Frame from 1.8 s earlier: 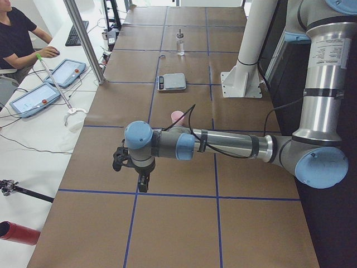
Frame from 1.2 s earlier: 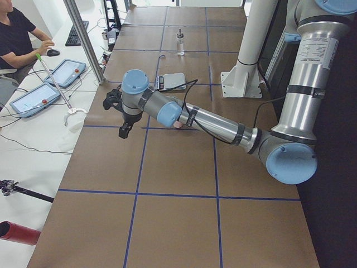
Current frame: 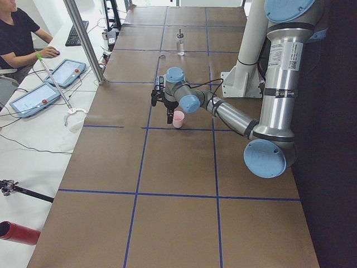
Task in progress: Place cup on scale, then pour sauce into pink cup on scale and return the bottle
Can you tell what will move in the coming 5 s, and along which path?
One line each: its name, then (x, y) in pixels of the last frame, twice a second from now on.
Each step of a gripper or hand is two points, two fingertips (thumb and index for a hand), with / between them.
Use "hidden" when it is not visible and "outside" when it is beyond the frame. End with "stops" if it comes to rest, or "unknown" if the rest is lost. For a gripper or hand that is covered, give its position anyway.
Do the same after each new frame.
pink cup: (178, 119) (178, 119) (178, 119) (178, 119) (175, 107) (170, 88) (167, 73) (170, 73) (173, 74) stops
human hand on the left: (54, 49)/(59, 52) (54, 49)/(59, 52) (54, 49)/(60, 52) (54, 49)/(60, 52) (49, 50)/(54, 54) (42, 52)/(46, 55) (36, 54)/(38, 57) (35, 56)/(37, 59) (33, 59)/(36, 61) stops
robot's left gripper: (169, 123)/(170, 110) (175, 126)/(175, 114) (177, 127)/(177, 115) (178, 127)/(178, 118) (177, 116)/(177, 116) (168, 91)/(168, 91) (172, 75)/(171, 75) (177, 77)/(176, 77) (178, 75)/(175, 70) (173, 71)/(168, 61) (162, 75)/(159, 64)
robot's right gripper: (172, 3)/outside (173, 4)/outside (174, 4)/(174, 1) (173, 4)/(173, 1) (173, 4)/(173, 1) (173, 4)/(173, 1) (173, 4)/(172, 1) (173, 4)/(172, 0) (172, 4)/(172, 0) (172, 3)/outside (182, 12)/(183, 9)

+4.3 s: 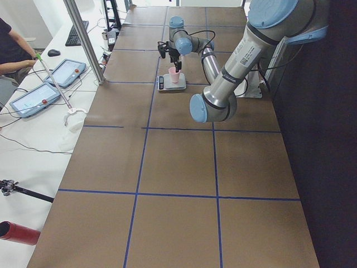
clear glass sauce bottle: hidden hidden hidden (180, 44) (180, 44) (180, 44) (180, 44) (179, 43) (176, 42) (174, 41) (173, 42)
human hand on the left: (32, 60)/(36, 63) (32, 60)/(36, 62) (32, 60)/(36, 62) (33, 60)/(36, 62) (34, 59)/(37, 61) (34, 56)/(38, 58) (35, 54)/(39, 56) (33, 50)/(36, 53) (29, 45)/(32, 50) (25, 41)/(28, 46) (25, 42)/(29, 47)
robot's left gripper: (176, 71)/(171, 62) (166, 73)/(163, 62) (154, 84)/(153, 72) (145, 101)/(148, 89) (142, 118)/(149, 107) (139, 122)/(147, 111) (139, 122)/(147, 111) (138, 122)/(147, 111) (138, 121)/(146, 110) (136, 122)/(144, 110) (133, 138)/(143, 125)
robot's right gripper: (171, 2)/outside (177, 7)/(178, 4) (187, 25)/(189, 20) (191, 37)/(192, 32) (186, 42)/(186, 36) (184, 48)/(184, 42) (182, 49)/(182, 43) (177, 51)/(177, 44) (175, 50)/(175, 45) (172, 49)/(171, 43) (169, 47)/(166, 40)

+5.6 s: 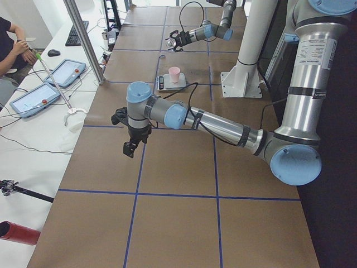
clear glass sauce bottle: (171, 43) (174, 47) (173, 48) (171, 49) (171, 50) (170, 50) (170, 51) (171, 52) (173, 47) (174, 43) (173, 38)
human hand on the left: (25, 42)/(29, 47) (26, 42)/(30, 48) (28, 44)/(33, 50) (31, 47)/(35, 52) (32, 52)/(36, 55) (32, 56)/(36, 59) stops
human hand on the right: (31, 54)/(35, 61) (31, 54)/(35, 61) (35, 51)/(40, 55) (39, 50)/(45, 50) (37, 51)/(42, 53) (35, 53)/(39, 55) stops
robot's right gripper: (169, 50)/(167, 42) (172, 51)/(169, 43) (171, 51)/(169, 45) (167, 48)/(165, 43) (167, 48)/(165, 42) (167, 52)/(165, 45) (167, 56)/(166, 47) (168, 59)/(167, 50) (171, 53)/(171, 47) (171, 47)/(172, 42) (171, 43)/(173, 39)

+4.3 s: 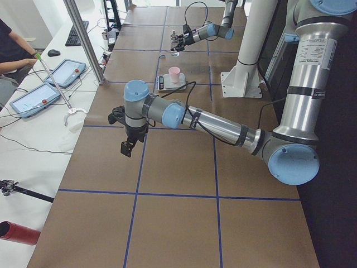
robot's left gripper: (129, 155)/(141, 142) (128, 154)/(141, 141) (128, 154)/(140, 141) (128, 154)/(140, 141) (127, 153)/(140, 140) (127, 153)/(140, 139) (126, 152)/(139, 139) (125, 151)/(138, 138) (126, 153)/(139, 140) (127, 156)/(140, 142) (132, 165)/(144, 151)
robot's right gripper: (172, 49)/(172, 43) (170, 44)/(172, 40) (171, 44)/(173, 40) (170, 44)/(173, 40) (171, 45)/(173, 41) (172, 47)/(175, 43) (177, 49)/(180, 43) (187, 44)/(188, 39) (192, 32)/(194, 26) (181, 16)/(180, 11) (176, 7)/(174, 3)

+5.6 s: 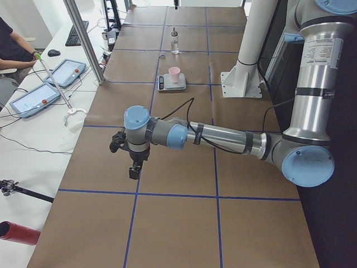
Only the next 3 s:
robot's left gripper: (137, 177)/(145, 160) (140, 201)/(150, 182) (146, 208)/(156, 188) (145, 206)/(155, 187) (147, 206)/(152, 186) stops

